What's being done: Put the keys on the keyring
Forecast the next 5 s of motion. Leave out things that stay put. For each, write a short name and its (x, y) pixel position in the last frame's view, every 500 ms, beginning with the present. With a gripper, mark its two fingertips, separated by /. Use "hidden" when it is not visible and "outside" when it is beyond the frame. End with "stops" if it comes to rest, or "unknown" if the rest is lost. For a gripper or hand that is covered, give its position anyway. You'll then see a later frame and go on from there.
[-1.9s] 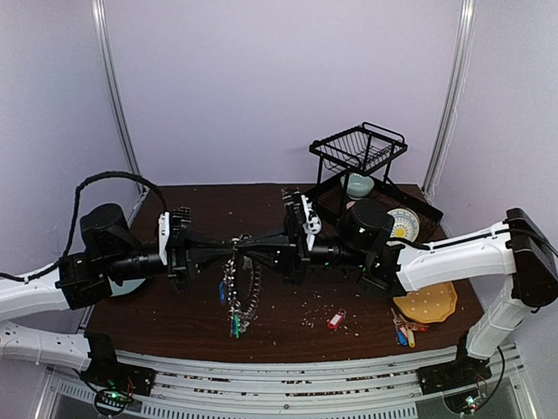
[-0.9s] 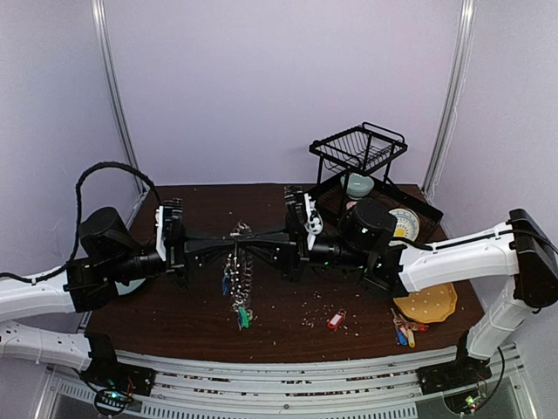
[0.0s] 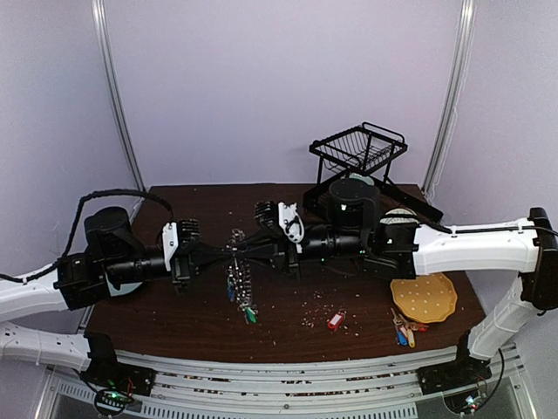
large metal keyring with tagged keys: (239, 274) (241, 280) (240, 281) (240, 277) (240, 277) (238, 285) (239, 287) stops
key with red tag: (337, 319) (337, 319) (337, 319) (337, 319) (337, 319) (337, 319) (337, 319) (337, 319) (335, 320) (330, 321) (324, 318)
key with green tag: (235, 263) (237, 268) (237, 267) (236, 264) (238, 265) (237, 275) (238, 278) stops
left gripper: (234, 251)/(234, 255) (234, 255)/(234, 259) (234, 252)/(234, 256) (236, 251)/(236, 255) (236, 253)/(236, 256) (236, 263)/(236, 266) (236, 266)/(236, 269) stops
right gripper: (236, 251)/(236, 254) (238, 254)/(238, 258) (239, 251)/(239, 254) (238, 249)/(238, 252) (239, 249)/(239, 254) (276, 234)/(276, 237) (311, 270)/(313, 273) (340, 310)/(344, 312) (337, 313)/(340, 315) stops

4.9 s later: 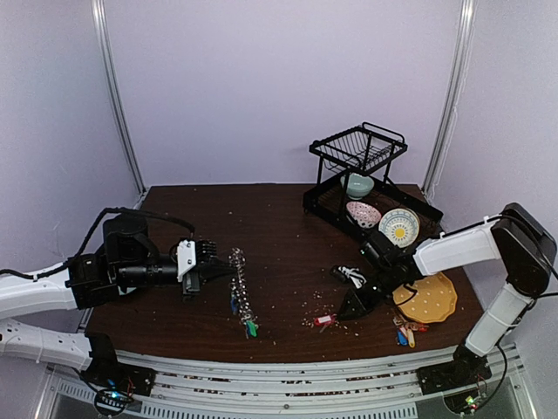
large metal keyring with tagged keys: (241, 289) (248, 296) (255, 304) (259, 307) (264, 306) (261, 303) (262, 299) (257, 298) (235, 272) (221, 260) (213, 261)
key with red tag: (325, 321) (310, 287) (285, 266) (268, 272) (266, 289) (264, 288) (264, 288) (268, 326) (268, 339) (268, 343) (267, 343)
key with green tag: (238, 281) (244, 290) (253, 296) (253, 301) (253, 300) (256, 298) (256, 295) (251, 293) (229, 270) (216, 257) (210, 259)
left gripper: (237, 268)/(237, 271) (245, 277)/(245, 280) (255, 284)/(255, 287) (257, 286)/(257, 289) (258, 283)/(258, 286) (257, 281)/(257, 285) (257, 277)/(257, 281) (254, 274)/(254, 278) (232, 253)/(232, 256) (216, 237)/(216, 241) (210, 233)/(210, 236)
right gripper: (336, 317)/(338, 319) (316, 276)/(317, 279) (292, 254)/(292, 257) (271, 263)/(271, 266) (264, 278)/(264, 282) (262, 278)/(262, 282) (262, 278)/(262, 281) (262, 281)/(265, 291) (269, 296)/(277, 307) (269, 311)/(281, 321) (263, 326)/(274, 333)

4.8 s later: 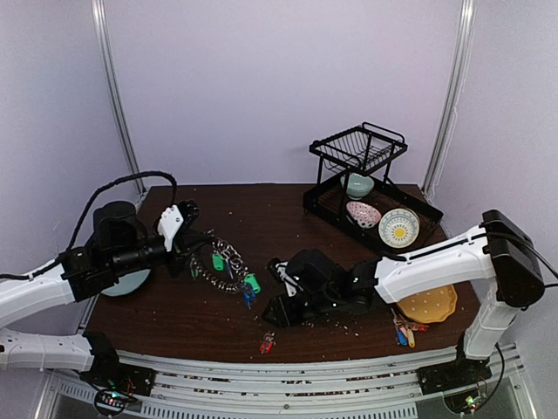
large metal keyring with tagged keys: (221, 266) (204, 253) (206, 254) (212, 257) (214, 259) (214, 260) (214, 260) (214, 261) (216, 259) (215, 260) (225, 275)
key with red tag: (268, 343) (267, 344) (267, 344) (285, 353) (293, 353) (288, 345) (283, 337) (281, 335) (281, 335) (279, 335) (286, 318)
key with green tag: (217, 259) (201, 259) (203, 259) (206, 260) (208, 261) (207, 262) (207, 263) (208, 263) (208, 263) (206, 262) (216, 278)
left gripper: (214, 235)/(214, 238) (206, 230)/(206, 234) (207, 232)/(207, 235) (208, 232)/(208, 236) (208, 233)/(208, 236) (208, 234)/(208, 238) (209, 235)/(209, 239) (209, 236)/(209, 239) (209, 236)/(209, 239) (209, 236)/(209, 239) (218, 250)/(218, 254)
right gripper: (263, 318)/(276, 327) (263, 338)/(272, 340) (265, 340)/(271, 341) (287, 348)/(291, 349) (295, 347)/(299, 347) (288, 337)/(292, 338) (281, 327)/(285, 329) (280, 329)/(286, 332) (282, 332)/(288, 335) (282, 332)/(287, 336) (288, 315)/(295, 320)

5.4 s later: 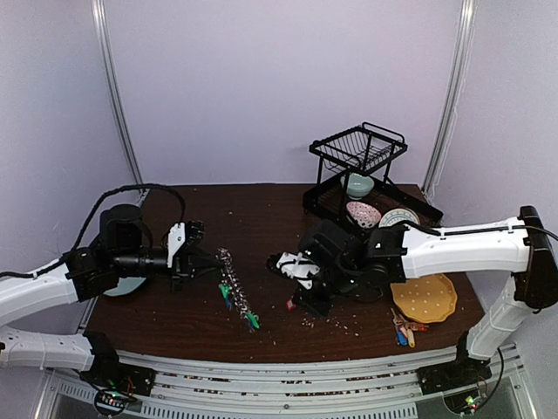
large metal keyring with tagged keys: (234, 286) (230, 287) (226, 284) (225, 286) (228, 285) (230, 282) (230, 284) (227, 285) (236, 291) (249, 300) (261, 308)
key with red tag: (292, 305) (297, 326) (293, 343) (288, 340) (286, 338) (286, 338) (287, 341) (287, 341) (281, 326) (274, 305) (266, 288)
key with green tag: (224, 290) (220, 289) (218, 287) (218, 288) (218, 288) (218, 286) (218, 285) (218, 287) (225, 293) (235, 302) (244, 310)
left gripper: (224, 262)/(224, 265) (224, 262)/(224, 266) (223, 262)/(223, 265) (223, 263)/(223, 266) (223, 261)/(223, 265) (222, 261)/(222, 264) (222, 261)/(222, 264) (222, 261)/(222, 264) (232, 268)/(232, 271) (245, 277)/(245, 281) (256, 285)/(256, 289)
right gripper: (294, 302)/(301, 307) (298, 319)/(306, 322) (291, 332)/(298, 333) (289, 326)/(295, 328) (287, 326)/(292, 328) (287, 330)/(291, 332) (287, 331)/(291, 333) (286, 329)/(290, 331) (280, 314)/(283, 317) (272, 296)/(273, 298) (265, 279)/(265, 282)

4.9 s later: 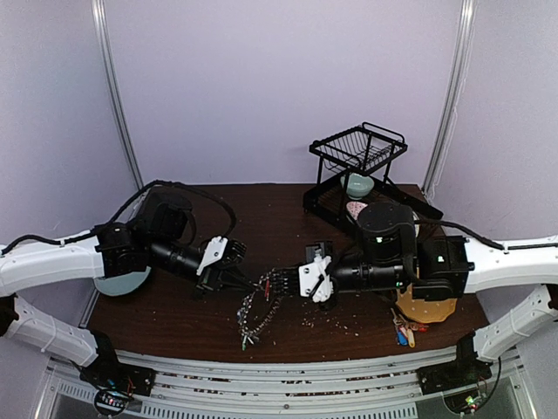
large metal keyring with tagged keys: (261, 308) (261, 307) (259, 307) (257, 308) (262, 307) (260, 308) (257, 306) (258, 303) (259, 302) (258, 293) (256, 287)
key with red tag: (267, 287) (264, 291) (260, 293) (259, 294) (260, 294) (261, 294) (262, 292) (262, 290) (260, 289) (259, 281) (258, 276)
key with green tag: (243, 310) (248, 308) (248, 309) (247, 309) (248, 308) (247, 307) (245, 304) (244, 302) (245, 300) (246, 294) (245, 290)
left gripper: (256, 285)/(256, 289) (255, 285)/(255, 288) (254, 285)/(254, 288) (254, 284)/(254, 287) (255, 283)/(255, 287) (255, 285)/(255, 288) (255, 283)/(255, 286) (255, 279)/(255, 283) (256, 276)/(256, 280) (254, 267)/(254, 271) (251, 263)/(251, 266)
right gripper: (265, 278)/(265, 282) (262, 280)/(262, 284) (259, 282)/(259, 286) (258, 282)/(258, 285) (259, 282)/(259, 285) (260, 283)/(260, 287) (261, 282)/(261, 286) (261, 280)/(261, 283) (261, 277)/(261, 280) (257, 266)/(257, 269) (253, 261)/(253, 264)

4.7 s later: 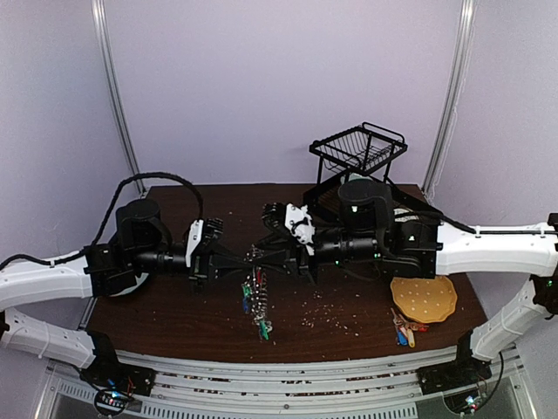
large metal keyring with tagged keys: (257, 289) (255, 285) (258, 285) (261, 285) (264, 285) (263, 290) (252, 281) stops
key with red tag: (258, 276) (257, 276) (260, 275) (263, 275) (266, 274) (266, 272) (258, 267) (257, 264) (257, 260) stops
key with green tag: (246, 291) (245, 290) (248, 290) (250, 289) (253, 289) (251, 289) (245, 282) (246, 284) (247, 282) stops
left gripper: (252, 263)/(252, 266) (250, 263)/(250, 266) (253, 262)/(253, 266) (257, 262)/(257, 266) (260, 262)/(260, 265) (260, 261)/(260, 265) (252, 257)/(252, 260) (252, 254)/(252, 257) (253, 249)/(253, 252) stops
right gripper: (255, 260)/(255, 264) (253, 261)/(253, 264) (256, 261)/(256, 264) (259, 260)/(259, 264) (262, 260)/(262, 264) (262, 258)/(262, 263) (268, 257)/(268, 273) (262, 254)/(262, 261) (261, 250)/(261, 256) (262, 246)/(262, 252) (261, 246)/(261, 251)

